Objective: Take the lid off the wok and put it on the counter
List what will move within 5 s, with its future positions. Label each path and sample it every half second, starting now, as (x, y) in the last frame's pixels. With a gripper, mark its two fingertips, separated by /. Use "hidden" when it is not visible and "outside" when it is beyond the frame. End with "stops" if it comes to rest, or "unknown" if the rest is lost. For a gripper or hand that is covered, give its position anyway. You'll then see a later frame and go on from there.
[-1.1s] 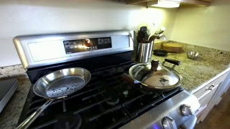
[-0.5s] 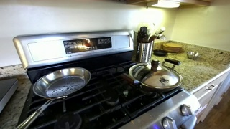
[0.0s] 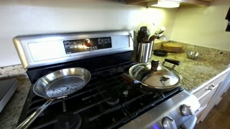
steel wok lid with dark knob: (156, 75) (156, 75) (156, 75) (156, 75) (156, 75) (156, 75) (156, 75) (156, 75) (156, 75) (158, 70) (162, 63)
gripper: outside/(229, 31) outside/(224, 35) (205, 47)/(197, 51) (184, 53)/(177, 57) (179, 54)/(173, 58) (173, 57)/(166, 60) (164, 60)/(158, 64) (158, 64)/(153, 67) (154, 65)/(151, 66) (157, 64)/(154, 66) (160, 54)/(157, 55)

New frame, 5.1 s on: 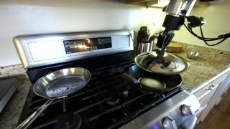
steel wok lid with dark knob: (162, 62) (172, 54) (189, 49) (191, 52) (188, 57) (183, 62) (179, 68) (179, 71) stops
gripper: (161, 52)/(158, 54) (171, 45)/(167, 46) (190, 40)/(185, 41) (202, 42)/(197, 42) (194, 50)/(189, 50) (184, 56)/(179, 56) (180, 63)/(175, 62) (180, 64)/(175, 64) (179, 65)/(175, 64) (181, 65)/(175, 64) (186, 60)/(175, 59)

